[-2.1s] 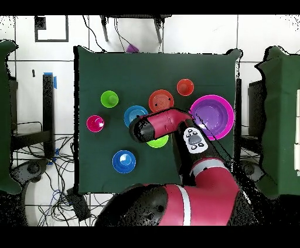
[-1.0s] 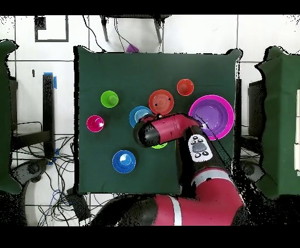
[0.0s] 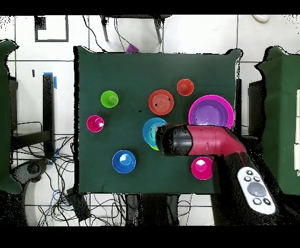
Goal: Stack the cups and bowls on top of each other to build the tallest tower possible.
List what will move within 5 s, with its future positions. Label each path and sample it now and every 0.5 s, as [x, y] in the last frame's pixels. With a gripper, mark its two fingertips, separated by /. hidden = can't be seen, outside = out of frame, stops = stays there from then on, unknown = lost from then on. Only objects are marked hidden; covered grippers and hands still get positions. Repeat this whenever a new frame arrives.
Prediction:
light blue bowl: [156, 131] [172, 132] [189, 133] [196, 134] [196, 129] [196, 122] [201, 116] [208, 114] [208, 119] [207, 116] [208, 116]
gripper: [172, 132]/[172, 132] [189, 131]/[189, 131] [204, 130]/[204, 130] [210, 130]/[210, 130] [208, 124]/[208, 124] [208, 115]/[208, 115] [216, 108]/[216, 108] [220, 107]/[223, 106] [218, 112]/[227, 108] [213, 112]/[222, 108] [181, 107]/[189, 102]

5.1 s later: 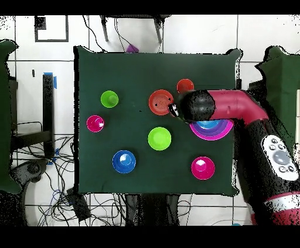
gripper: [178, 107]/[186, 102] [156, 104]/[165, 100] [156, 107]/[165, 103] [161, 108]/[170, 105] [159, 111]/[167, 108] [155, 113]/[163, 110] [154, 115]/[162, 112] [155, 112]/[163, 109] [155, 108]/[163, 105] [152, 108]/[161, 105] [149, 106]/[157, 103]

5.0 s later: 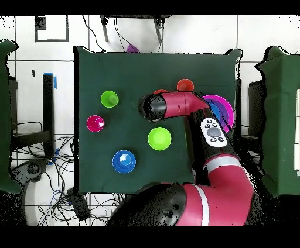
orange-red bowl: [161, 102] [161, 102] [163, 100] hidden hidden hidden hidden hidden [216, 136] [210, 131] [209, 127]
gripper: [148, 106]/[157, 103] [147, 107]/[155, 104] [152, 103]/[152, 103] [156, 104]/[156, 104] [162, 110]/[162, 110] [173, 108]/[173, 108] [203, 116]/[203, 116] [214, 130]/[214, 130] [203, 137]/[203, 137] [198, 134]/[198, 134] [197, 129]/[197, 129]

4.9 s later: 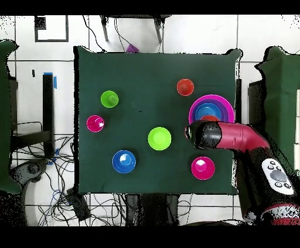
orange-red bowl: [209, 129] [208, 123] [208, 117] [208, 117] [208, 116] hidden hidden hidden [208, 116] stops
gripper: [197, 129]/[197, 129] [193, 126]/[198, 125] [191, 124]/[200, 122] [193, 123]/[202, 121] [201, 120]/[210, 117] [203, 114]/[212, 110] [201, 115]/[211, 112] [203, 119]/[212, 117] [198, 122]/[207, 120] [195, 124]/[204, 122] [195, 126]/[204, 123]

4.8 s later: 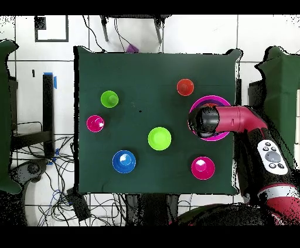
gripper: [196, 124]/[204, 122] [195, 126]/[204, 124] [198, 125]/[208, 122] [213, 120]/[213, 120] [215, 118]/[215, 118] [206, 116]/[206, 116] [201, 117]/[201, 117] [200, 119]/[200, 119] [199, 117]/[199, 117] [202, 114]/[202, 114] [210, 110]/[210, 110]

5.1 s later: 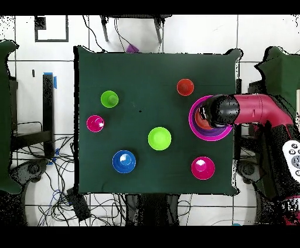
gripper: [212, 110]/[212, 110] [193, 108]/[193, 108] [152, 103]/[153, 103] [141, 107]/[151, 105] [151, 116]/[161, 114] [158, 126]/[167, 125] [156, 131]/[165, 131] [153, 133]/[162, 132] [153, 133]/[162, 132] [144, 134]/[152, 133] [142, 134]/[150, 133]

